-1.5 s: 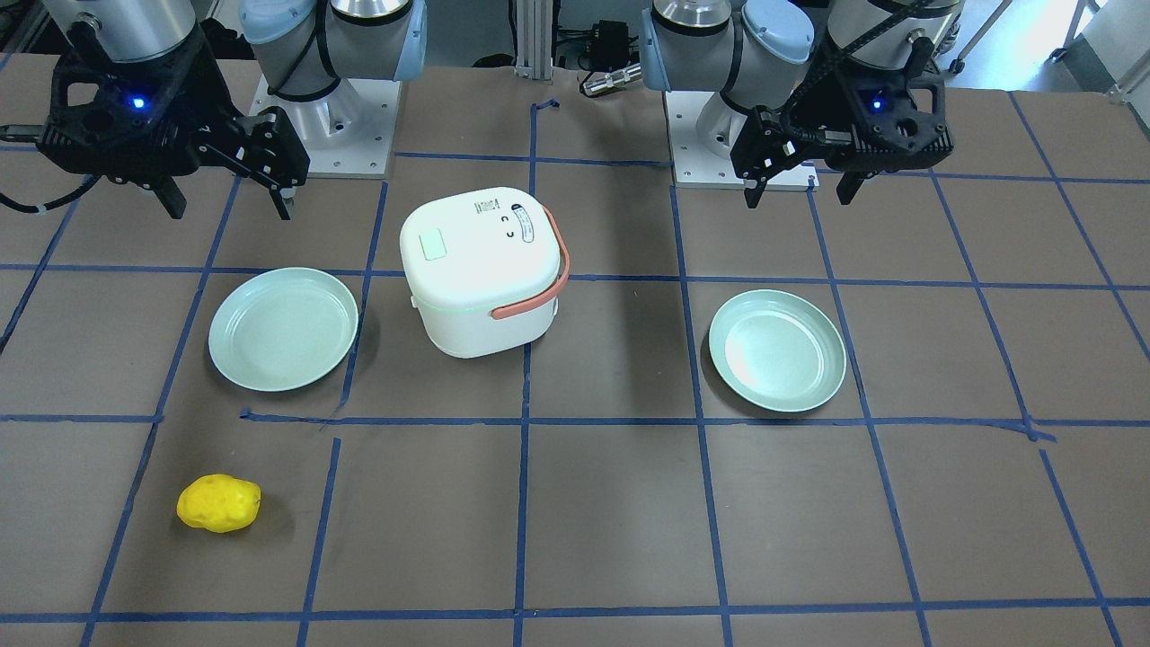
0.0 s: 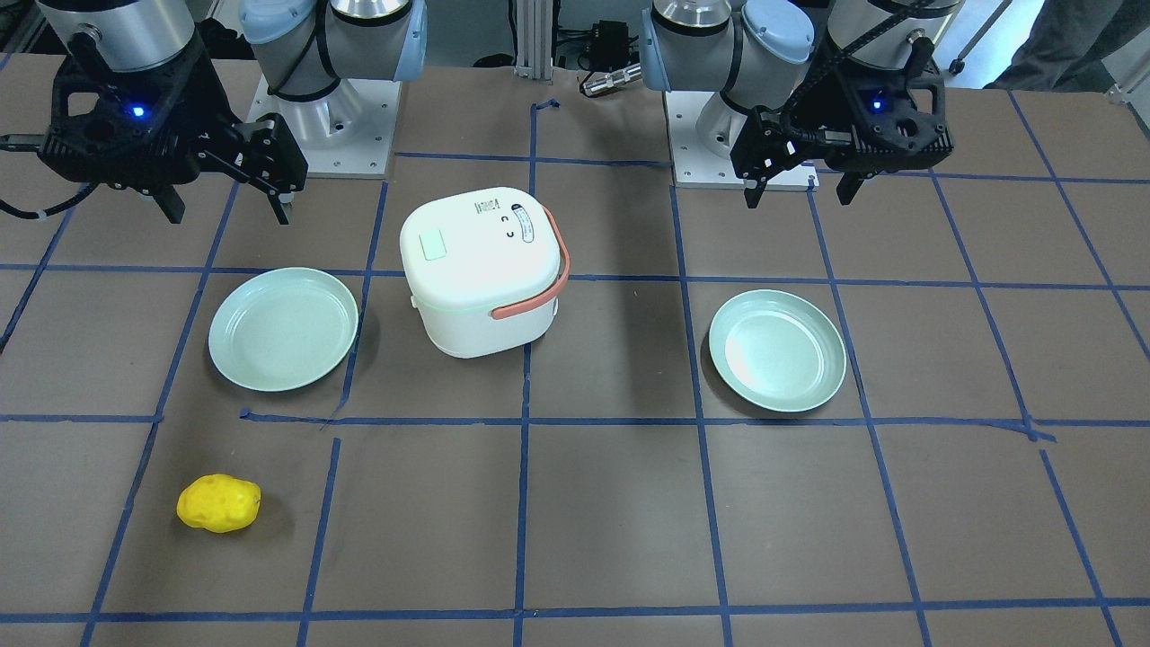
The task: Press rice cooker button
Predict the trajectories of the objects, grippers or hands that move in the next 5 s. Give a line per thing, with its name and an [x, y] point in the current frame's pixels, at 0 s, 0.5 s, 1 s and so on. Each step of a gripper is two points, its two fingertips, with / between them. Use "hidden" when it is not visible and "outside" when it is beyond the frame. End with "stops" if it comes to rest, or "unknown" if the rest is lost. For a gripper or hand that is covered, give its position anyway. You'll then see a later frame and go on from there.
robot's right gripper: [282, 218]/[182, 216] [282, 222]/[183, 219] [289, 219]/[191, 217] [301, 215]/[261, 216] [356, 213]/[356, 213] [412, 225]/[412, 225] [424, 235]/[424, 235] [429, 241]/[429, 241] [429, 243]/[429, 243] [423, 219]/[418, 220] [398, 202]/[325, 207]

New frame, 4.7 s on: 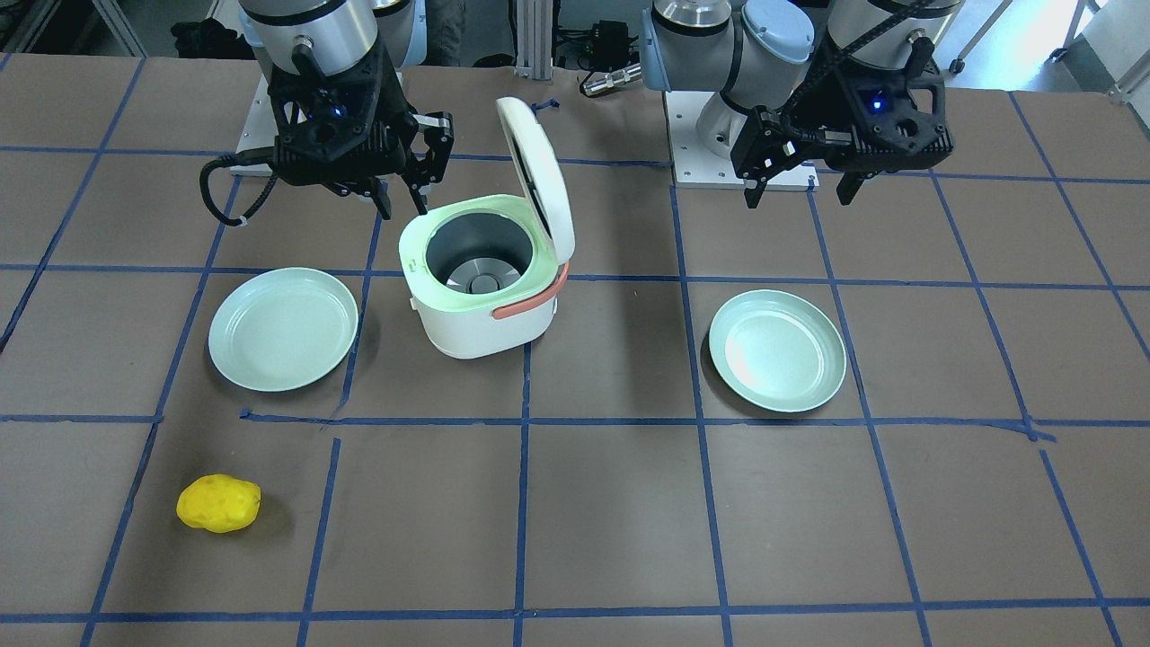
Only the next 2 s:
robot's right gripper: [419, 209]/[392, 213] [383, 204]/[286, 206] [288, 227]/[188, 224] [275, 230]/[176, 225] [275, 230]/[176, 225]

